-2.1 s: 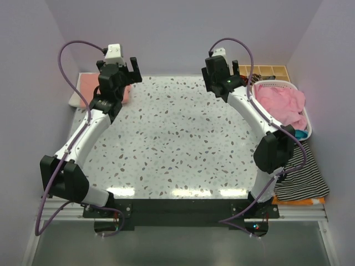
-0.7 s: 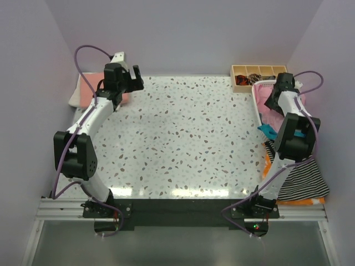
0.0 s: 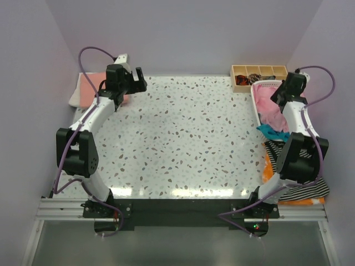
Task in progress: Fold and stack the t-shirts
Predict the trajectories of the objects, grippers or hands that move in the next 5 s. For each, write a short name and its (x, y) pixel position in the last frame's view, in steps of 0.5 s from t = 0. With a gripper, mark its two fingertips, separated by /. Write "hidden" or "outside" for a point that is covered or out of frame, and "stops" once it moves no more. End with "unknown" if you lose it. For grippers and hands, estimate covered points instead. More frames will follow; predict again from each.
pink t-shirt: (278, 108) (278, 108) (276, 106) (259, 101) (216, 104) (171, 131) (186, 156) (187, 158) (187, 158) (186, 152) (180, 129)
robot's left gripper: (129, 86)/(146, 84) (130, 85)/(147, 84) (132, 87)/(148, 86) (134, 87)/(150, 86) (133, 95)/(149, 92) (122, 90)/(139, 87) (138, 115)/(154, 113) (154, 132)/(169, 132) (166, 134)/(179, 136) (181, 145)/(182, 145) (174, 121)/(174, 121)
robot's right gripper: (276, 98)/(276, 98) (271, 103)/(280, 109) (275, 110)/(275, 110) (268, 81)/(268, 81) (210, 73)/(210, 73) (190, 89)/(190, 89) (208, 132)/(208, 132) (208, 131)/(222, 130) (205, 137)/(219, 135) (212, 140)/(212, 140) (222, 119)/(222, 119)

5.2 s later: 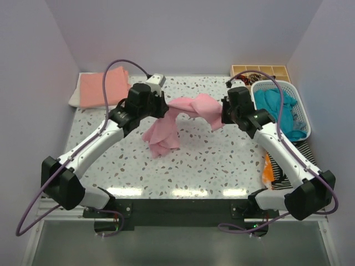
pink t-shirt: (179, 121) (186, 127) (186, 126) (185, 124) (185, 124) (182, 118) (182, 114) (179, 132) (177, 158) (184, 151) (184, 140)
robot's left gripper: (166, 107)/(168, 108) (150, 125)/(168, 130) (142, 118)/(158, 118) (146, 110)/(160, 107) (152, 113)/(164, 110) (154, 104)/(154, 104) (132, 78)/(132, 78) (89, 99)/(89, 99) (121, 116)/(121, 116) (124, 110)/(124, 110) (116, 105)/(129, 101)
robot's right gripper: (224, 115)/(224, 115) (226, 120)/(226, 120) (226, 119)/(226, 119) (226, 120)/(226, 120) (226, 120)/(226, 120) (226, 121)/(226, 121) (236, 113)/(236, 113) (261, 108)/(261, 108) (221, 118)/(221, 118) (217, 109)/(217, 109) (223, 101)/(239, 103)

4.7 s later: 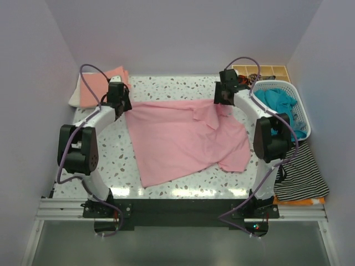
pink t-shirt: (184, 140) (184, 141) (184, 141) (181, 145) (179, 148) (179, 148) (179, 148) (179, 148) (179, 148) (181, 145) (181, 145)
robot's left gripper: (120, 106)/(127, 105) (127, 104)/(140, 102) (148, 137)/(159, 135) (133, 135)/(146, 132) (128, 126)/(141, 123) (133, 119)/(146, 116) (134, 120)/(146, 117) (135, 120)/(147, 117) (135, 119)/(147, 117) (130, 109)/(145, 105) (129, 104)/(142, 100)
robot's right gripper: (219, 102)/(230, 102) (221, 107)/(236, 109) (219, 141)/(233, 142) (211, 161)/(225, 161) (207, 150)/(225, 149) (205, 131)/(216, 136) (205, 136)/(215, 142) (206, 139)/(211, 142) (214, 120)/(214, 120) (223, 98)/(223, 98) (221, 98)/(221, 98)

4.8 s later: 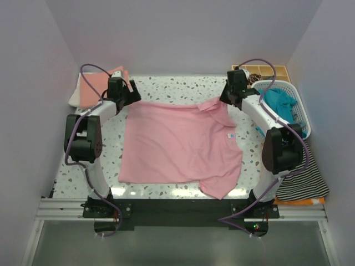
pink t-shirt: (181, 145) (181, 145) (182, 142) (183, 136) (183, 140) (182, 143) (182, 144) (183, 141) (182, 142) (182, 146) (182, 147)
robot's left gripper: (126, 101)/(140, 96) (129, 103)/(142, 99) (137, 97)/(137, 97) (135, 88)/(135, 88) (134, 94)/(134, 94) (132, 104)/(132, 104) (131, 92)/(131, 92) (138, 93)/(138, 93) (135, 95)/(135, 95) (132, 112)/(132, 112) (124, 122)/(134, 118)
robot's right gripper: (223, 99)/(223, 99) (220, 95)/(220, 95) (219, 90)/(219, 90) (225, 82)/(225, 82) (223, 96)/(223, 96) (226, 121)/(226, 121) (236, 105)/(236, 105) (230, 102)/(230, 102) (231, 102)/(231, 102) (232, 132)/(232, 132) (230, 137)/(239, 140)

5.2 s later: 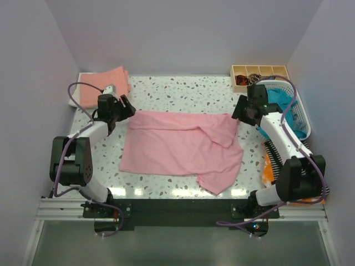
pink t-shirt: (182, 147) (182, 147) (182, 147) (182, 147) (182, 147) (181, 147) (181, 147) (180, 148) (180, 148) (180, 148) (174, 145)
robot's left gripper: (125, 113)/(135, 109) (144, 109)/(153, 107) (146, 113)/(155, 110) (146, 112)/(154, 110) (146, 112)/(154, 110) (143, 113)/(152, 110) (137, 114)/(146, 111) (128, 119)/(138, 115) (133, 106)/(144, 104) (144, 119)/(153, 117) (137, 117)/(148, 115)
robot's right gripper: (234, 117)/(244, 121) (232, 115)/(239, 118) (237, 120)/(243, 124) (240, 116)/(244, 121) (241, 108)/(244, 114) (236, 109)/(240, 115) (235, 115)/(235, 115) (231, 110)/(240, 118) (213, 99)/(223, 103) (220, 124)/(227, 127) (226, 126)/(235, 129)

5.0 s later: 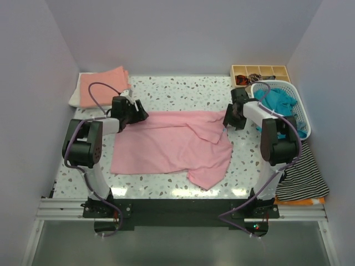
pink t-shirt: (174, 145) (174, 145) (174, 145) (174, 140) (175, 137) (176, 134) stops
robot's left gripper: (137, 117)/(148, 115) (138, 111)/(149, 110) (140, 122)/(151, 120) (145, 111)/(156, 108) (146, 109)/(157, 108) (124, 136)/(141, 131) (115, 159)/(131, 149) (112, 164)/(127, 153) (117, 165)/(125, 159) (121, 160)/(121, 160) (121, 155)/(121, 155)
robot's right gripper: (226, 126)/(235, 129) (216, 120)/(226, 122) (205, 123)/(214, 124) (206, 112)/(215, 114) (209, 106)/(220, 108) (216, 146)/(228, 149) (218, 168)/(230, 172) (212, 169)/(222, 174) (211, 168)/(220, 173) (215, 170)/(215, 170) (222, 167)/(222, 167)

